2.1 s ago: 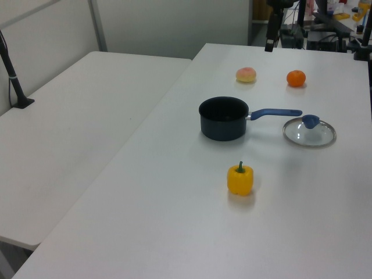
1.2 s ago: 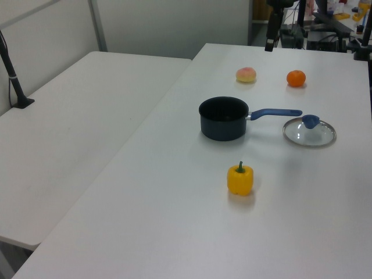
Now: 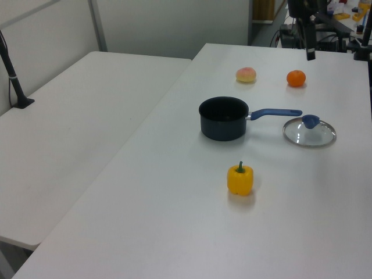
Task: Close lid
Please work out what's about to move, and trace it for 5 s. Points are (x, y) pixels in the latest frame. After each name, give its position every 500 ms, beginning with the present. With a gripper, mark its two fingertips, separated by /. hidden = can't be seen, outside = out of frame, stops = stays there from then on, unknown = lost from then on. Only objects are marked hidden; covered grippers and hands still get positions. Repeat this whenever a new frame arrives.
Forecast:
glass lid with blue knob: (310, 131) (310, 131) (310, 131) (310, 131) (310, 131) (310, 131) (310, 130) (320, 131) (331, 122) (324, 106) (304, 89)
gripper: (302, 48)/(307, 59) (322, 63)/(331, 73) (320, 84)/(328, 96) (312, 99)/(315, 113) (309, 111)/(309, 126) (310, 114)/(311, 128) (310, 117)/(311, 128) (319, 118)/(321, 129) (328, 106)/(332, 118) (323, 94)/(329, 103) (305, 71)/(309, 81)

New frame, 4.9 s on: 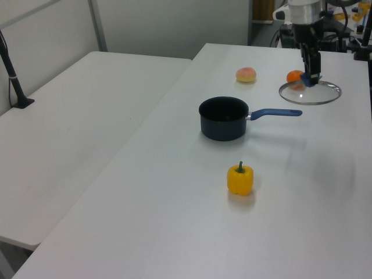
glass lid with blue knob: (310, 91) (279, 78) (246, 84) (234, 94) (227, 98) (224, 102) (224, 103) (224, 102) (224, 103) (224, 103) (224, 106)
gripper: (308, 75)/(313, 84) (280, 63)/(281, 72) (249, 70)/(247, 79) (235, 79)/(232, 89) (230, 84)/(226, 93) (228, 89)/(224, 99) (228, 90)/(224, 99) (228, 89)/(224, 99) (228, 89)/(224, 99) (228, 90)/(224, 100) (229, 86)/(224, 100)

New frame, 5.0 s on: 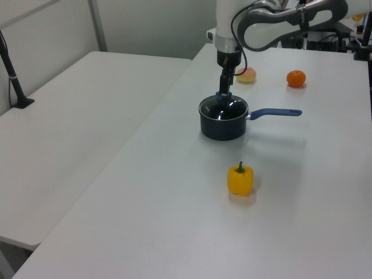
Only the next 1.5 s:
gripper: (229, 85)/(224, 100) (246, 68)/(241, 83) (279, 42)/(275, 55) (299, 32)/(295, 43)

